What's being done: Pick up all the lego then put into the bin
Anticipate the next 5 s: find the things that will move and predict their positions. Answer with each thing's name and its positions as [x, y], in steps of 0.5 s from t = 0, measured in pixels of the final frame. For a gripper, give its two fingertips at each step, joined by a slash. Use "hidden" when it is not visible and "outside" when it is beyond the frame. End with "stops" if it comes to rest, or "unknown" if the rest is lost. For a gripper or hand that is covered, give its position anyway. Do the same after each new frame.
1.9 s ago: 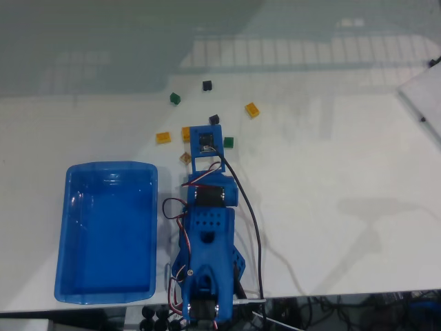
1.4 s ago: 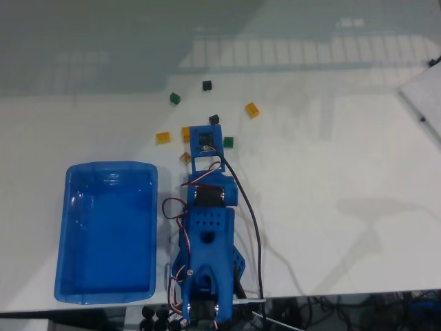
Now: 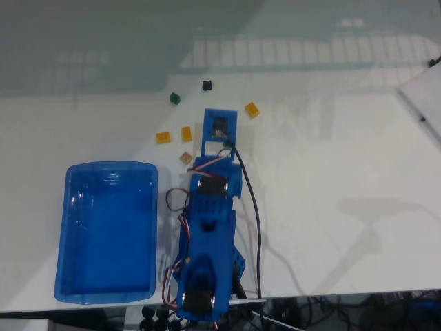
green lego brick: [229, 142] hidden hidden hidden hidden hidden hidden hidden hidden [118, 240] [118, 240]
gripper: [224, 167]/[205, 164] [235, 142]/[216, 137] [240, 144]/[221, 140] [240, 144]/[222, 140] [240, 143]/[227, 140] [240, 140]/[236, 139] [198, 110]/[193, 109] [114, 173]/[109, 175] [109, 215]/[95, 226] [133, 126]/[105, 121] [187, 127]/[168, 113]

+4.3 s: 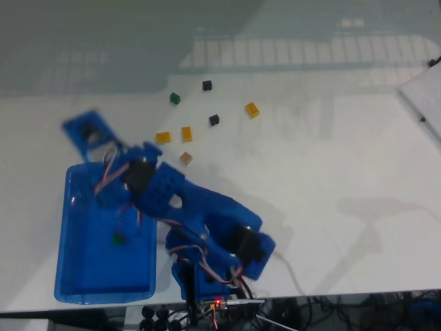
gripper: [109, 182]/[81, 194] [179, 122]/[158, 108] [204, 126]/[187, 112] [219, 123]/[205, 109] [220, 120]/[210, 108] [220, 122]/[211, 111] [220, 123]/[211, 112] [219, 125]/[211, 116] [218, 123]/[216, 122] [141, 108]/[138, 107] [109, 210]/[106, 212]

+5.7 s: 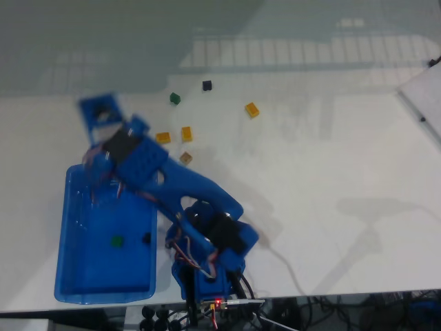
yellow lego brick: [252, 110] hidden hidden hidden hidden hidden hidden hidden hidden hidden [121, 226]
gripper: [121, 168]/[90, 174] [211, 103]/[191, 86] [247, 110]/[235, 89] [256, 111]/[246, 89] [260, 115]/[250, 95] [259, 115]/[250, 97] [258, 117]/[251, 104] [258, 116]/[253, 108] [235, 90]/[230, 82] [116, 159]/[105, 161] [114, 205]/[97, 217]

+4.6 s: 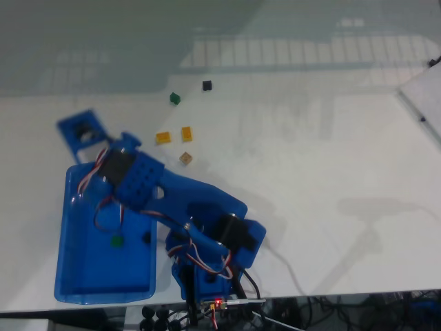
gripper: [109, 185]/[99, 189] [115, 204]/[90, 219] [120, 149]/[85, 149] [169, 136]/[150, 124] [187, 157]/[172, 147] [196, 157]/[182, 148] [196, 164]/[183, 156] [196, 166]/[182, 158] [195, 164]/[185, 159] [195, 164]/[191, 162] [163, 131]/[158, 128]

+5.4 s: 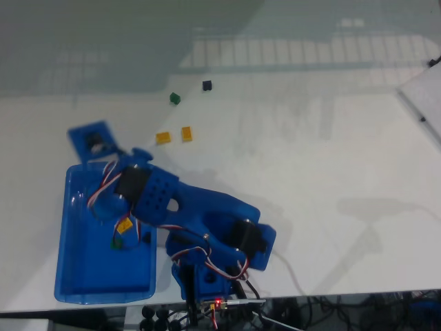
gripper: [109, 198]/[103, 200] [116, 214]/[88, 229] [130, 153]/[97, 148] [162, 121]/[145, 105] [167, 130]/[150, 117] [166, 139]/[155, 126] [166, 147]/[158, 133] [165, 145]/[160, 131] [166, 143]/[160, 129] [166, 143]/[164, 139] [156, 127]/[154, 123]

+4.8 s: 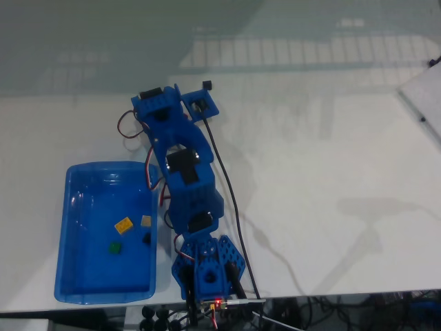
green lego brick: [115, 248] [115, 248] [115, 248] [115, 251] [114, 257] stops
yellow lego brick: hidden hidden hidden [112, 233] [112, 246] stops
gripper: [165, 141]/[163, 137] [121, 125]/[117, 121] [104, 203]/[98, 204] [113, 208]/[78, 219] [148, 146]/[111, 145] [199, 117]/[168, 114] [197, 126]/[169, 126] [197, 130]/[171, 131] [200, 130]/[177, 131] [200, 131]/[182, 132] [199, 130]/[195, 130]

